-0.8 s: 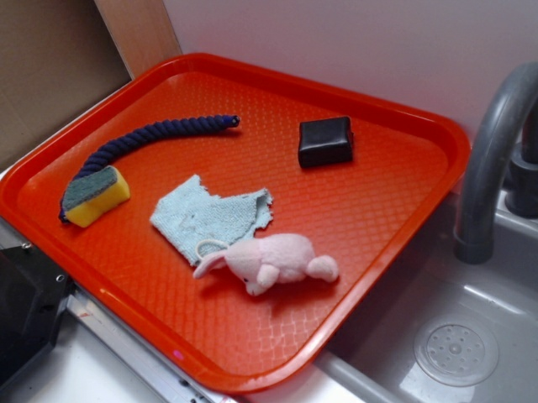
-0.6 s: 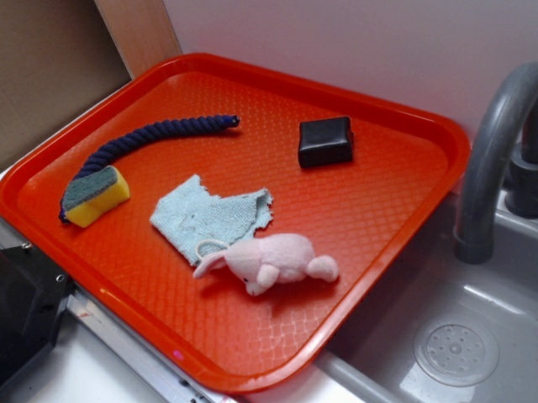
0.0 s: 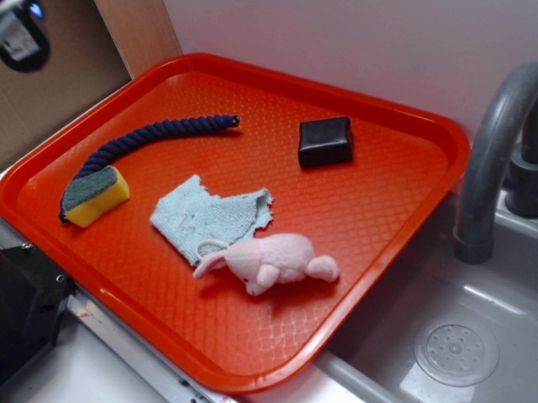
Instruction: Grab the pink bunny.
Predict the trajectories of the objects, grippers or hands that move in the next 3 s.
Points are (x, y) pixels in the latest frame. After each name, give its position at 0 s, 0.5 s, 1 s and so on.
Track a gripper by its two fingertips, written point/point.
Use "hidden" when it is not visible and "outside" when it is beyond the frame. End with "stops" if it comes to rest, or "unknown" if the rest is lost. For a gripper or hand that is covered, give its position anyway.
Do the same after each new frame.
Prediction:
pink plush bunny: (269, 263) (269, 263) (269, 263) (269, 263) (269, 261) (243, 213) (202, 137)
robot's right gripper: (44, 20)/(51, 47) (185, 117)/(160, 171) (232, 192)/(215, 248) (265, 236)/(250, 298) (262, 228)/(254, 290) (262, 240)/(255, 290) (231, 182)/(234, 232)

